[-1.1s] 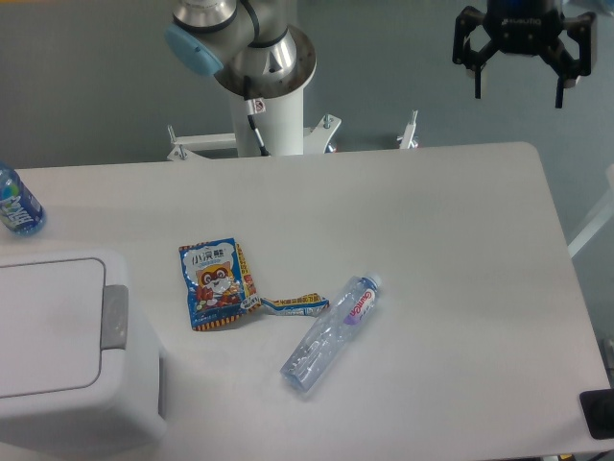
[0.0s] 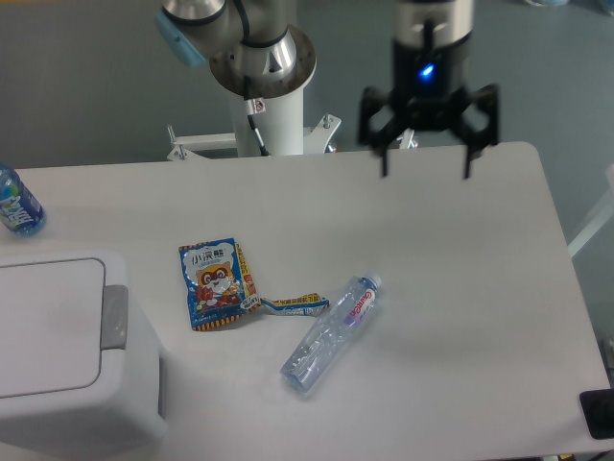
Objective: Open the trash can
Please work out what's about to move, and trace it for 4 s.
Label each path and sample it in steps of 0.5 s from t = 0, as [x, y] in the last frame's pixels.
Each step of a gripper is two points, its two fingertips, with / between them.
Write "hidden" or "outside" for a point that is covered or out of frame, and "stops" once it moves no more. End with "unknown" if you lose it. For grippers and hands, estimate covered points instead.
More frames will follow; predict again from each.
gripper: [474, 172]/[400, 173] [376, 235]/[302, 238] [299, 273]/[223, 276] [236, 306]/[158, 303] [218, 318]/[140, 314] [215, 322]/[138, 319] [214, 326]/[137, 323] [213, 327]/[137, 324] [278, 322]/[192, 327]

